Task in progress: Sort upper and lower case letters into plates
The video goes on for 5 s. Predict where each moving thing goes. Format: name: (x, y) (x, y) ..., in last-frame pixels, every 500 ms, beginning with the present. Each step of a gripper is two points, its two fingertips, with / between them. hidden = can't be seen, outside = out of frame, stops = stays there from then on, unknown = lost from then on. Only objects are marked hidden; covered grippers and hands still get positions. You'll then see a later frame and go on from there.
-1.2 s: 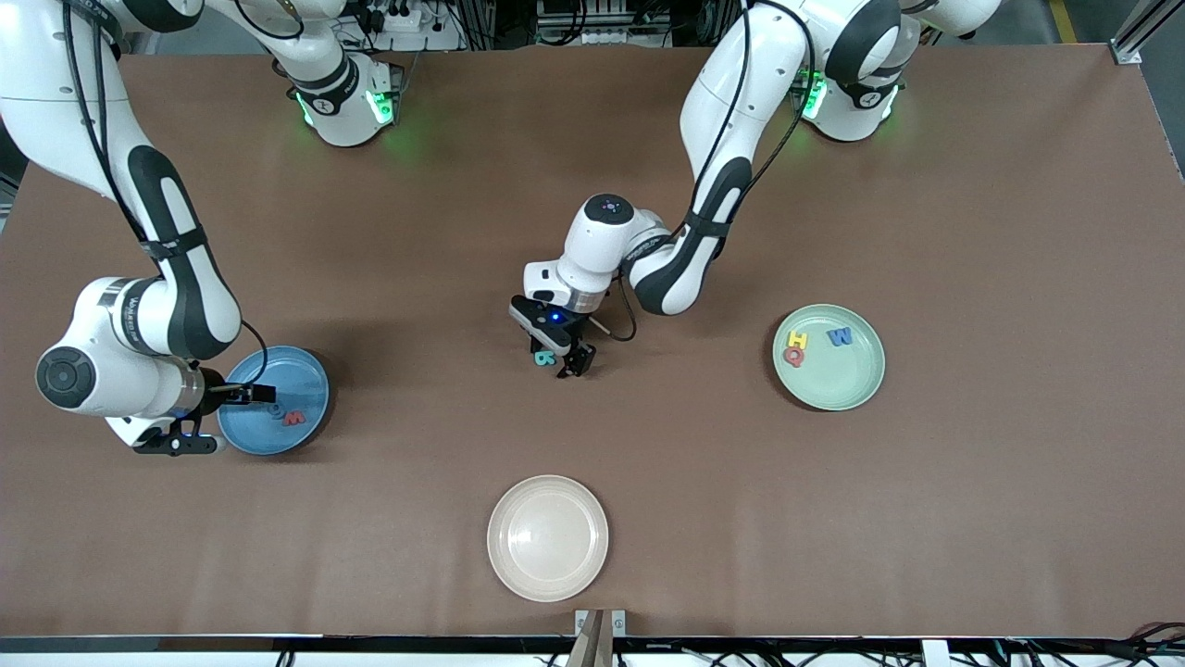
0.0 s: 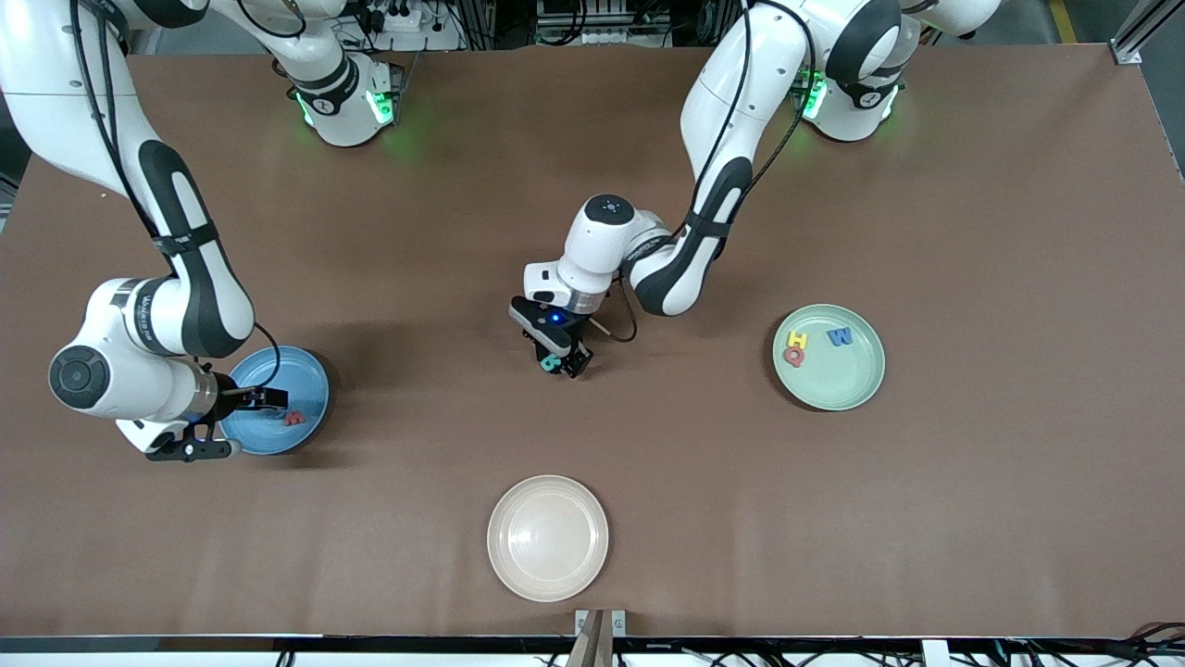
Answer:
teal letter: (550, 363) (566, 376) (607, 381) hidden hidden hidden hidden hidden (820, 341) stops
robot's left gripper: (539, 363)/(552, 375) (552, 377)/(566, 388) (595, 378)/(609, 388) (707, 369)/(722, 382) (822, 350)/(837, 363) (829, 341)/(843, 354) (815, 331)/(850, 358) (812, 344)/(858, 369) (843, 366)/(904, 376) (940, 316)/(1018, 320) (1014, 303)/(1093, 311)
robot's right gripper: (234, 406)/(283, 403) (252, 409)/(302, 403) (304, 404)/(356, 400) (421, 383)/(473, 376) (475, 342)/(523, 357) (499, 315)/(538, 338) (526, 286)/(559, 315) (533, 292)/(565, 320) (539, 294)/(571, 322) (552, 305)/(568, 319) (555, 311)/(564, 319)

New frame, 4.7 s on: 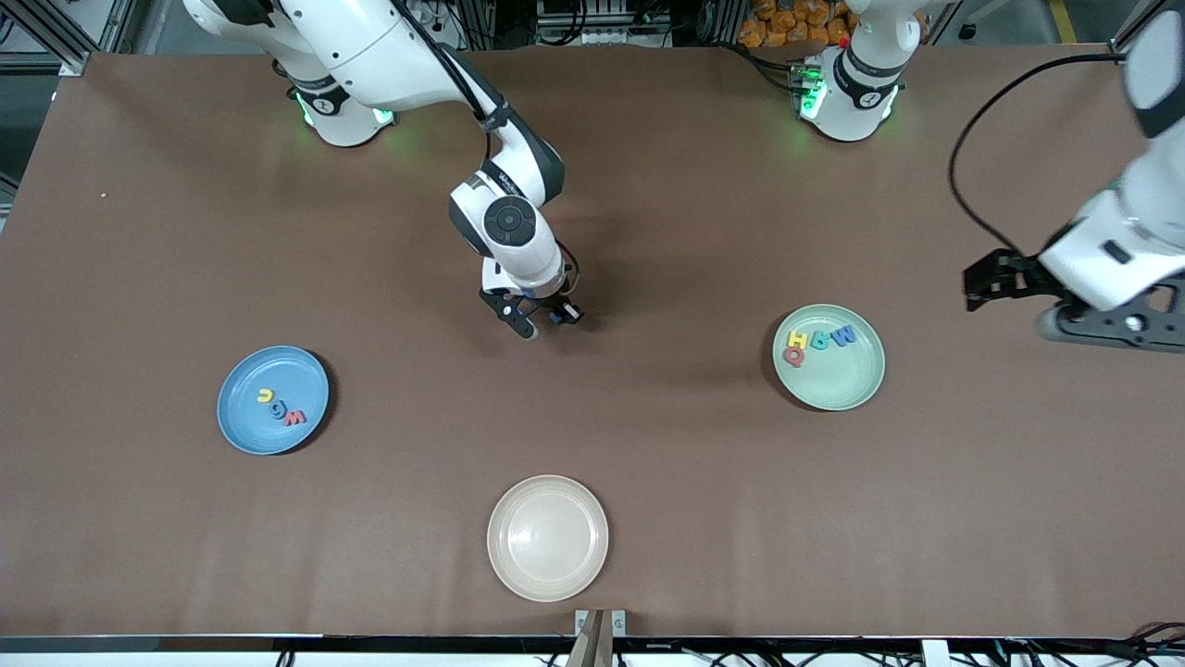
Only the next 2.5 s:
robot's left gripper: (973, 306)/(1054, 314) (1026, 295)/(1108, 301) (1018, 288)/(1097, 294) (1022, 286)/(1097, 289) (1013, 286)/(1089, 289) (1005, 285)/(1082, 290)
robot's right gripper: (556, 307)/(566, 316) (533, 328)/(543, 337) (377, 377)/(389, 385) (279, 385)/(292, 391) (215, 381)/(262, 387) (131, 326)/(198, 324)

